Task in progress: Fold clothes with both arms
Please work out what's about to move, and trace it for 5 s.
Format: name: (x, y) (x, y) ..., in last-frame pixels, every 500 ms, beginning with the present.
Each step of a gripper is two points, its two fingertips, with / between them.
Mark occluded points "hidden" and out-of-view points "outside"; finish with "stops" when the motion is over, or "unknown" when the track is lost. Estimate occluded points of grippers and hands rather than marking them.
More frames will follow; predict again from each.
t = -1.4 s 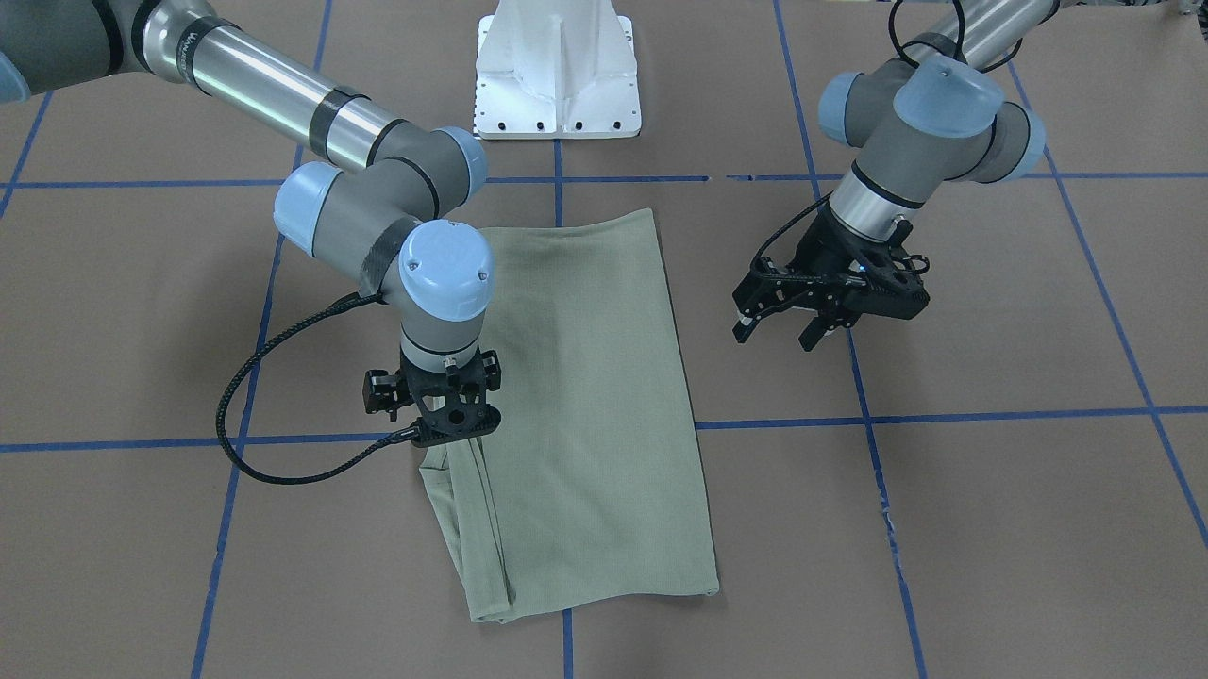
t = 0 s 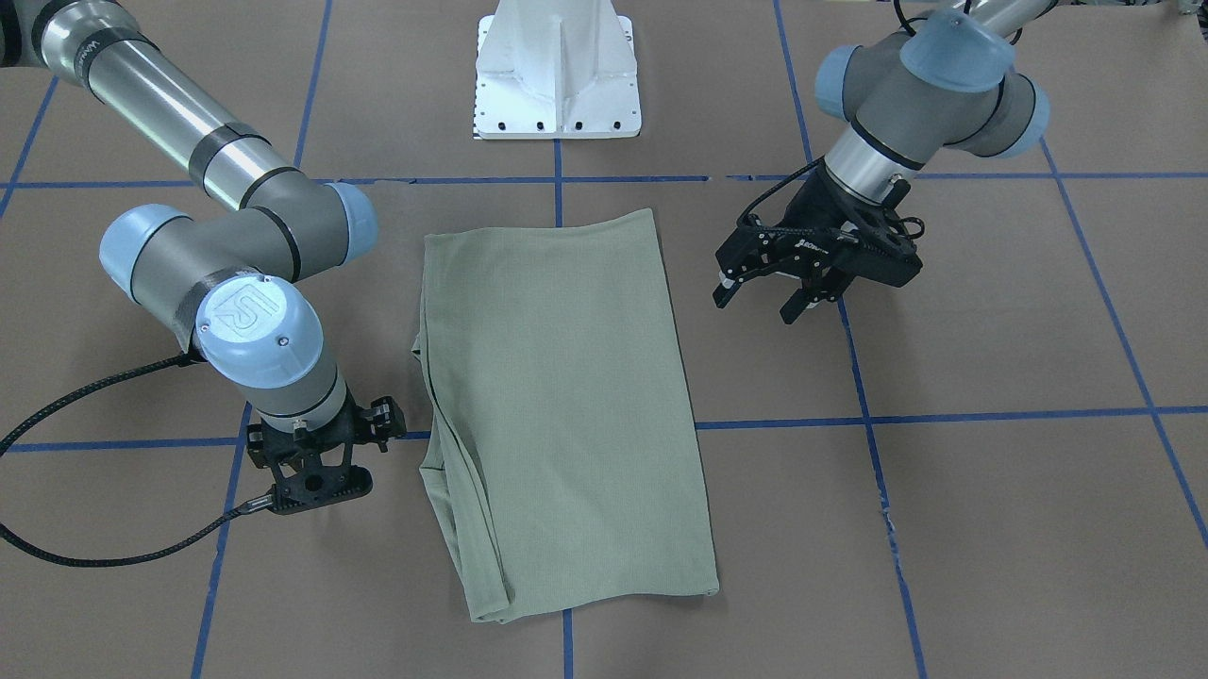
robot's left gripper: (782, 321)/(720, 306) (779, 309)/(716, 290) (778, 303)/(715, 281) (777, 302)/(714, 280) (775, 301)/(712, 279) (774, 299)/(710, 277) (770, 298)/(706, 276) (769, 298)/(706, 276) (764, 293)/(703, 273) (718, 257)/(664, 249) (664, 215)/(617, 221)
robot's right gripper: (379, 444)/(302, 462) (453, 451)/(378, 473) (476, 454)/(406, 476) (479, 446)/(411, 468) (474, 449)/(406, 471) (447, 463)/(377, 484) (421, 474)/(348, 494) (433, 479)/(360, 501) (460, 459)/(386, 484) (436, 395)/(362, 419) (408, 324)/(334, 347)

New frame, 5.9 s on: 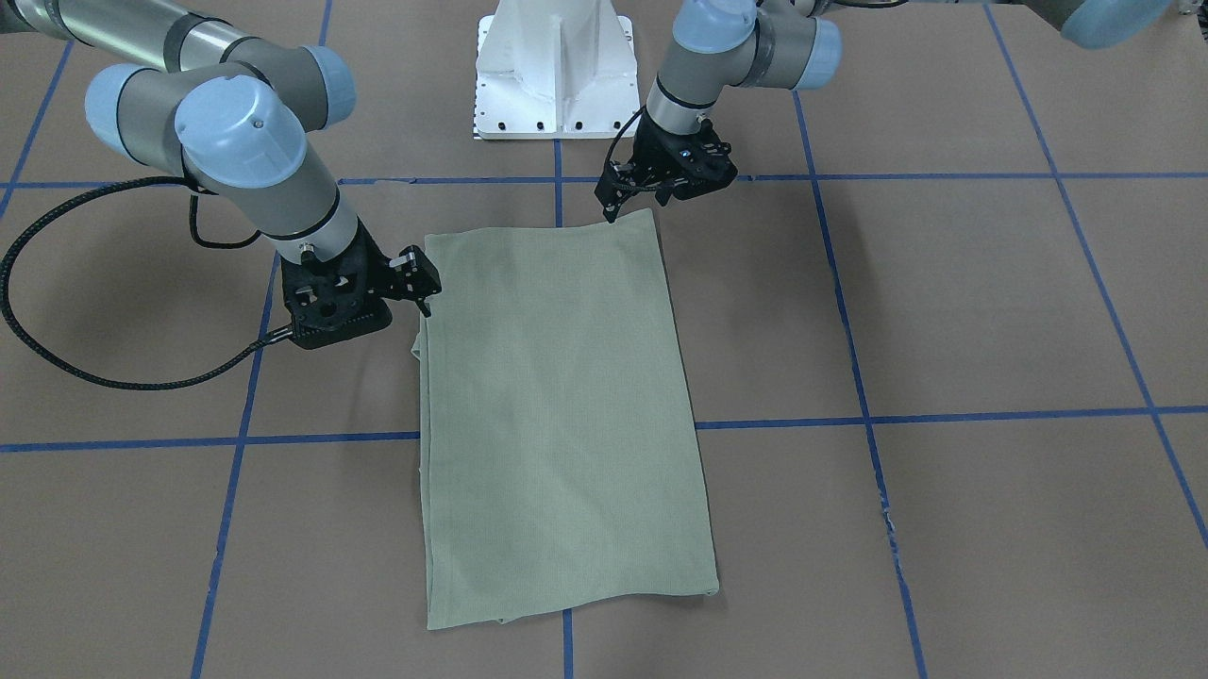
robot's left gripper: (657, 204)/(609, 219) (657, 215)/(613, 230) (649, 224)/(621, 233) (651, 228)/(624, 237) (648, 228)/(625, 236) (635, 229)/(634, 230) (630, 220)/(628, 220) stops
robot's right gripper: (425, 312)/(353, 333) (426, 316)/(355, 336) (426, 317)/(354, 337) (425, 317)/(354, 337) (425, 317)/(353, 337) (426, 317)/(354, 337) (458, 290)/(388, 298) (478, 248)/(416, 241) (483, 234)/(430, 216) stops

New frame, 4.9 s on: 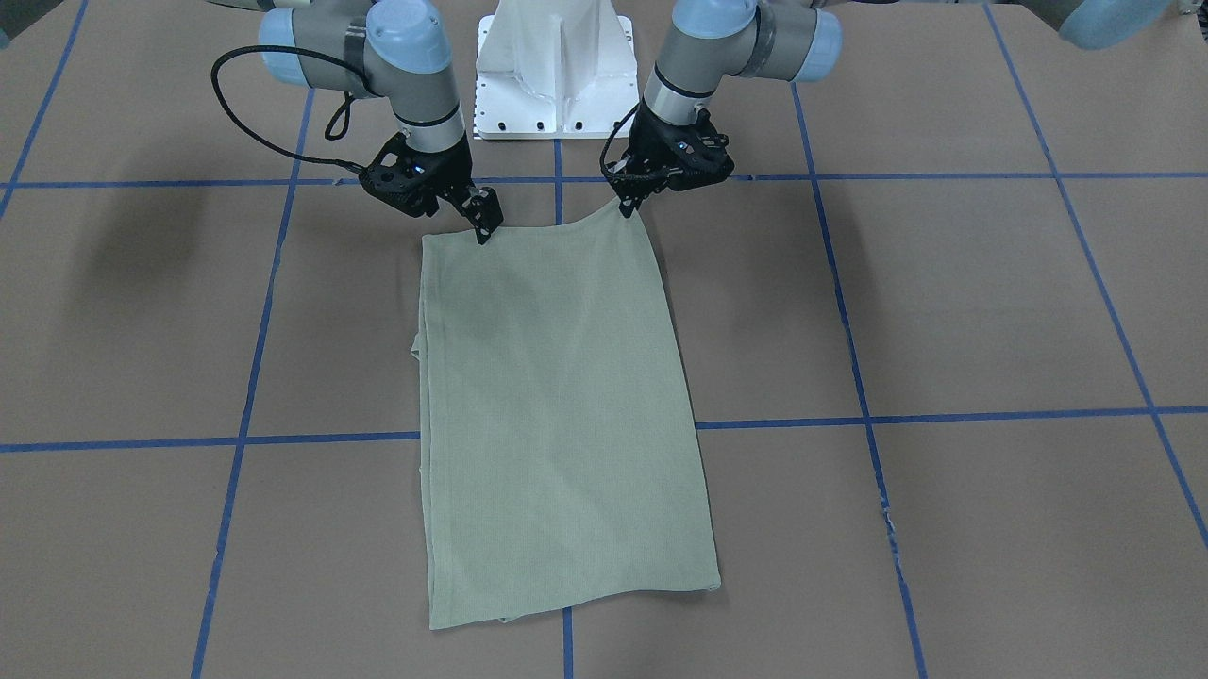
robot's right gripper: (483, 240)/(435, 215) (482, 247)/(435, 221) (483, 247)/(442, 224) (470, 242)/(461, 237) (473, 236)/(471, 236) (478, 231)/(476, 231) (487, 238)/(464, 227) (501, 249)/(453, 224) (505, 255)/(457, 229) (500, 255)/(460, 233) (489, 249)/(477, 242)

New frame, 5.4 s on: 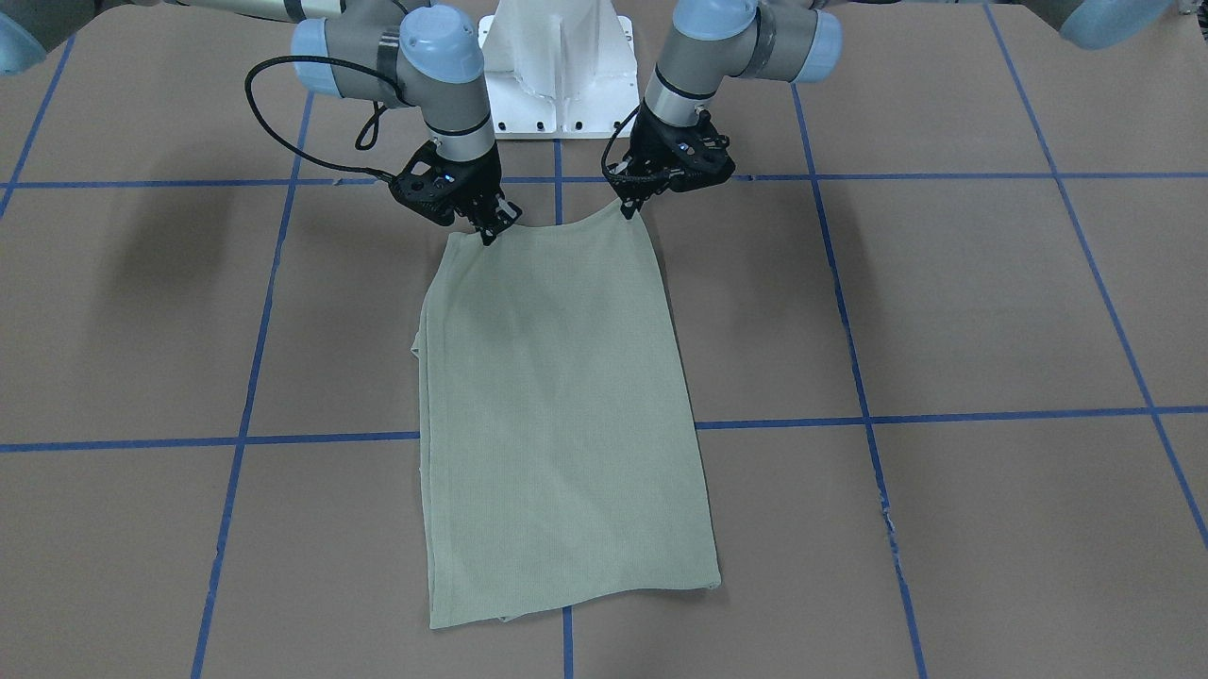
sage green garment: (561, 417) (562, 371) (564, 325) (564, 322) (564, 338) (565, 352) (567, 366) (570, 379) stops
robot's left gripper: (628, 216)/(626, 216) (624, 202)/(623, 202) (625, 137)/(623, 137) (629, 108)/(628, 108) (644, 180)/(642, 180) (662, 273)/(660, 273) (668, 320)/(666, 321) (671, 365)/(670, 365) (711, 415)/(687, 425) (779, 437)/(726, 461) (824, 430)/(765, 447)
robot's right gripper: (488, 242)/(486, 241) (490, 225)/(489, 224) (486, 162)/(485, 161) (482, 137)/(480, 136) (481, 205)/(479, 205) (484, 292)/(482, 291) (503, 372)/(501, 371) (496, 413)/(494, 412) (511, 444)/(489, 429) (509, 469)/(458, 434) (532, 438)/(476, 412)

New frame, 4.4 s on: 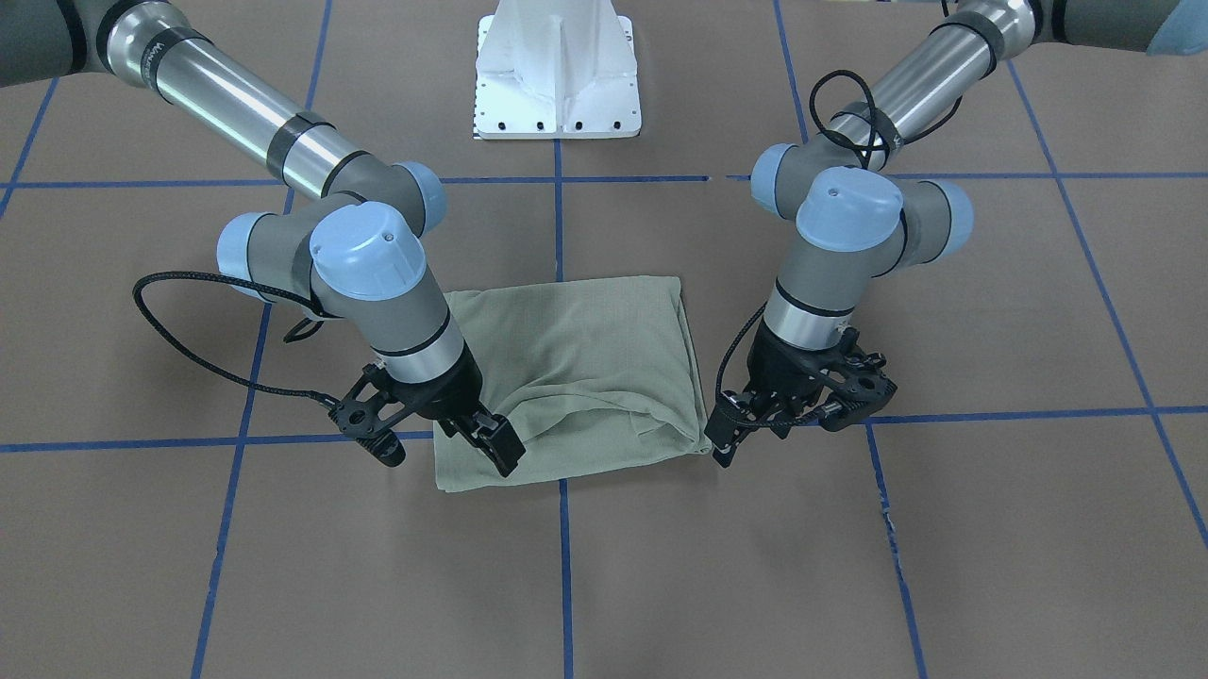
robot's left gripper: (775, 435)/(722, 460) (818, 433)/(759, 450) (837, 425)/(778, 440) (838, 425)/(780, 440) (840, 425)/(781, 441) (838, 425)/(779, 440) (835, 424)/(776, 438) (834, 422)/(776, 437) (834, 421)/(776, 436) (832, 420)/(774, 435) (901, 397)/(839, 402)
robot's right gripper: (508, 469)/(458, 433) (530, 442)/(473, 416) (520, 432)/(477, 410) (499, 457)/(459, 434) (512, 459)/(471, 437) (513, 448)/(485, 433) (491, 446)/(490, 445) (476, 449)/(474, 448) (456, 465)/(452, 462) (476, 480)/(425, 447) (373, 472)/(303, 445)

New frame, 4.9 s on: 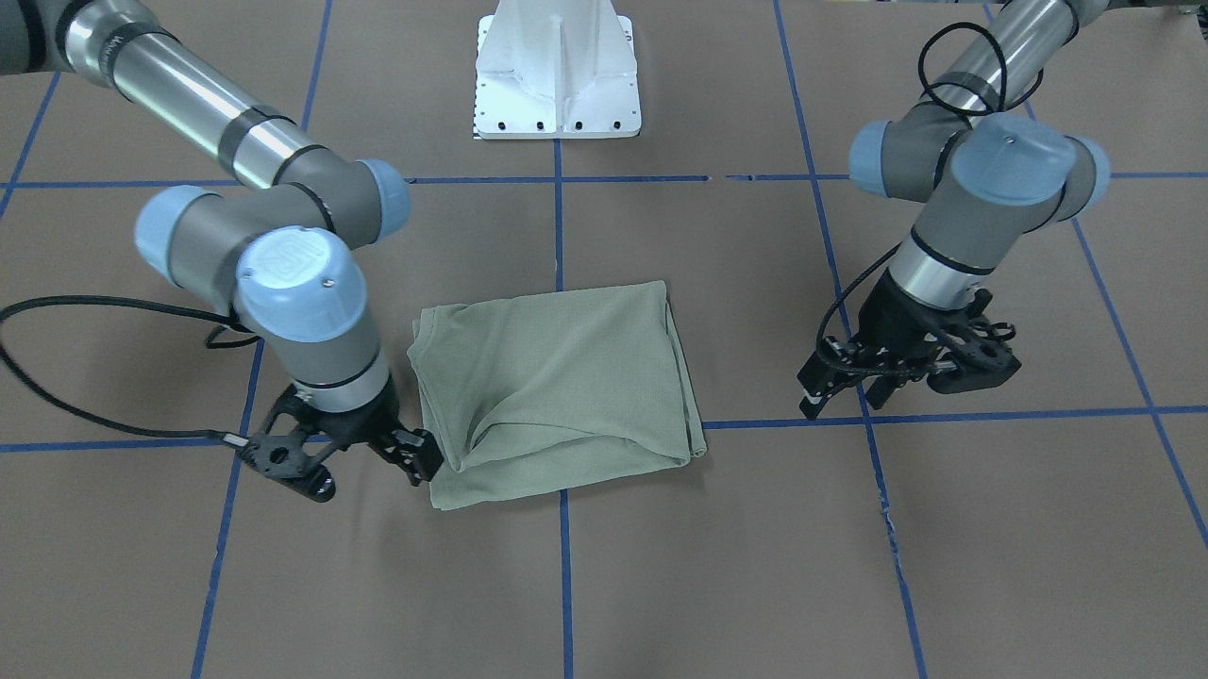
robot's left gripper: (866, 406)/(806, 415) (1065, 369)/(995, 365) outside/(1182, 296) outside outside outside outside outside stops
robot's right gripper: (421, 477)/(355, 446) (208, 428)/(127, 417) outside outside outside outside outside outside outside outside outside

